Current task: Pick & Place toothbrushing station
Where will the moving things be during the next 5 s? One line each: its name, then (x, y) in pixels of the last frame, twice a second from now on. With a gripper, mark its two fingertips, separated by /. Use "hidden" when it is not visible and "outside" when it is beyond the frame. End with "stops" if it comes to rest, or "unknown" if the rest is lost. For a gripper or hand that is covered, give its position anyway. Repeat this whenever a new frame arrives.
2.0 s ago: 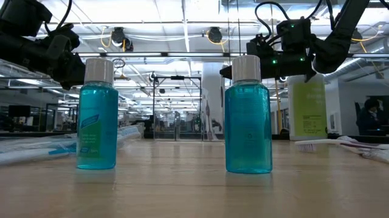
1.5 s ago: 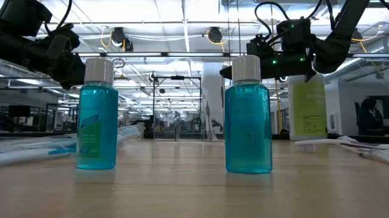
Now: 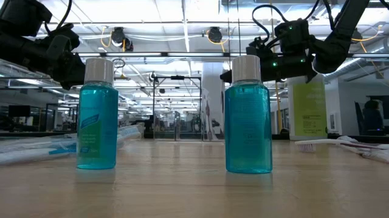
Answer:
wrapped purple and white toothbrush: (222, 99) (222, 99) (220, 99) (216, 102) (214, 108) (214, 110) (215, 110) (216, 110) (216, 111) stops
robot's right gripper: (223, 77)/(223, 78) (223, 80)/(224, 81) (218, 75)/(219, 76) (216, 76)/(217, 77) (212, 88)/(213, 89) (213, 89)/(214, 90) (214, 89)/(215, 90) (214, 89)/(216, 91) (216, 91)/(218, 92) (214, 90)/(218, 92) (213, 86)/(217, 89)

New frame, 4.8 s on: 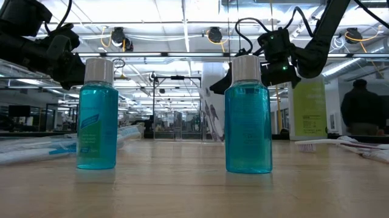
wrapped purple and white toothbrush: (368, 151) (368, 151) (368, 151) (368, 151) (368, 151) (368, 151) (369, 151) (369, 151) (368, 150) (363, 149) (350, 146)
purple and white toothbrush: (343, 145) (343, 145) (343, 145) (343, 145) (343, 145) (343, 145) (346, 145) (358, 146) (356, 146) (354, 145) (346, 144)
robot's right gripper: (213, 88)/(216, 90) (214, 79)/(218, 82) (220, 62)/(223, 66) (253, 85)/(252, 91) (328, 116)/(331, 124) (344, 127)/(351, 131) (348, 133)/(357, 136) (337, 140)/(345, 143) (328, 140)/(336, 142) (322, 139)/(327, 140) (298, 133)/(302, 133)

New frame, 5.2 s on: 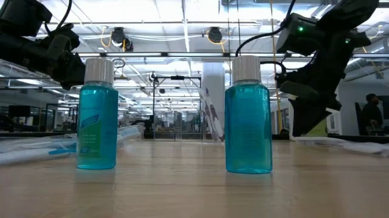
wrapped purple and white toothbrush: (345, 145) (339, 146) (339, 146) (337, 145) (327, 138) (317, 132) (272, 104) (240, 82) (227, 77) (218, 84) (218, 91)
purple and white toothbrush: (343, 144) (342, 145) (342, 145) (342, 145) (345, 144) (348, 144) (362, 148) (371, 150) stops
robot's right gripper: (297, 133)/(300, 133) (291, 137)/(298, 138) (291, 141)/(298, 142) (292, 141)/(296, 142) (284, 137)/(287, 138) (253, 111)/(255, 113) (234, 74)/(234, 76) (225, 41)/(225, 43) (224, 37)/(225, 39) (216, 52)/(217, 54) (215, 61)/(216, 62)

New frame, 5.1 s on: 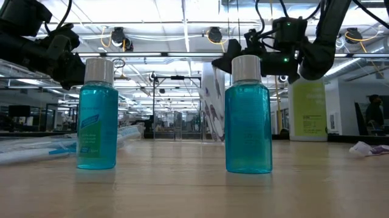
wrapped purple and white toothbrush: (218, 92) (218, 99) (219, 104) (219, 110) stops
robot's right gripper: (214, 63)/(216, 64) (215, 73)/(217, 74) (216, 80)/(217, 81) (216, 87)/(218, 88) (216, 90)/(218, 90) (213, 84)/(219, 86) (211, 63)/(217, 66) (220, 76)/(228, 75) (212, 79)/(213, 84) (223, 106)/(224, 108) (224, 109)/(227, 109)

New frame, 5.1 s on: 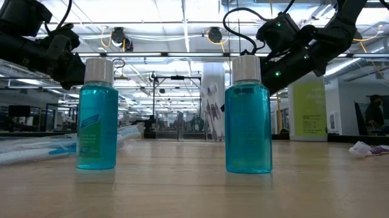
purple and white toothbrush: (371, 150) (371, 150) (371, 150) (371, 150) (371, 150) (369, 150) (365, 151) (345, 134) (297, 112) (249, 85) (241, 75)
robot's right gripper: (224, 109)/(227, 109) (230, 95)/(230, 97) (291, 64)/(281, 73) (343, 84)/(323, 93) (380, 149)/(354, 147) (365, 164)/(344, 158) (349, 160)/(348, 160) (308, 131)/(308, 131) (256, 92)/(256, 92) (237, 60)/(237, 60) (236, 48)/(236, 48)

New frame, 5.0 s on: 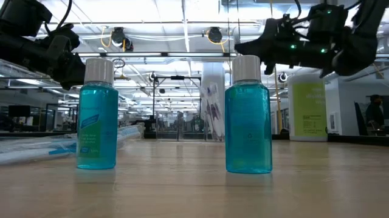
purple and white toothbrush: (241, 75) (219, 74) (213, 89) (210, 100) (211, 106) (213, 110) stops
robot's right gripper: (236, 48)/(236, 48) (215, 49)/(215, 49) (204, 68)/(204, 68) (203, 75)/(203, 75) (203, 82)/(203, 82) (206, 88)/(206, 88) (206, 90)/(206, 90) (206, 96)/(206, 96) (205, 96)/(207, 97) (205, 87)/(208, 88) (204, 81)/(209, 82)

